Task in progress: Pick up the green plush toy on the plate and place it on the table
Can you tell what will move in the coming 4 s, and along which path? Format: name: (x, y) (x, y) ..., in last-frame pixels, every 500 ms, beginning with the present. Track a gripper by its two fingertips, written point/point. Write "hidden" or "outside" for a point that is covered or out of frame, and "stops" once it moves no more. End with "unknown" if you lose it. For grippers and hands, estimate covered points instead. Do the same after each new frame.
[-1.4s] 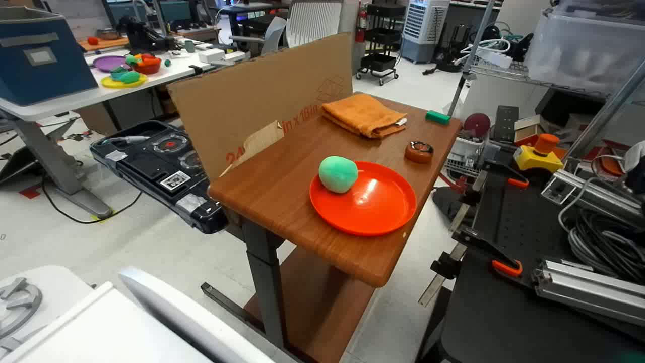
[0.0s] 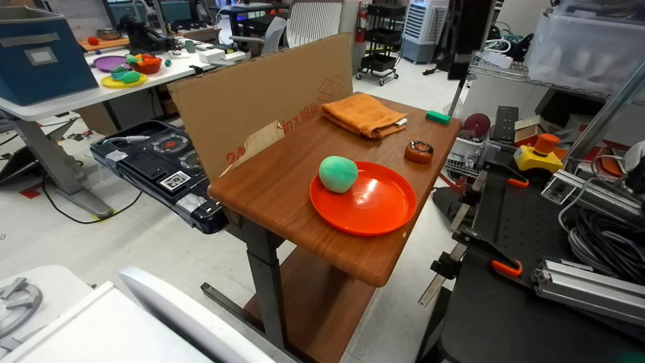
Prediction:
green plush toy: (338, 174) (338, 174) (338, 174) (335, 168) (332, 161) (330, 152) (335, 134) (337, 127) (337, 139)
gripper: (455, 46)/(459, 73) (398, 107)/(388, 137) (368, 140)/(354, 171) (347, 156)/(332, 187) (337, 172)/(330, 186) (328, 143)/(323, 151) (333, 115)/(327, 120) (340, 131)/(332, 138) (341, 131)/(321, 149)

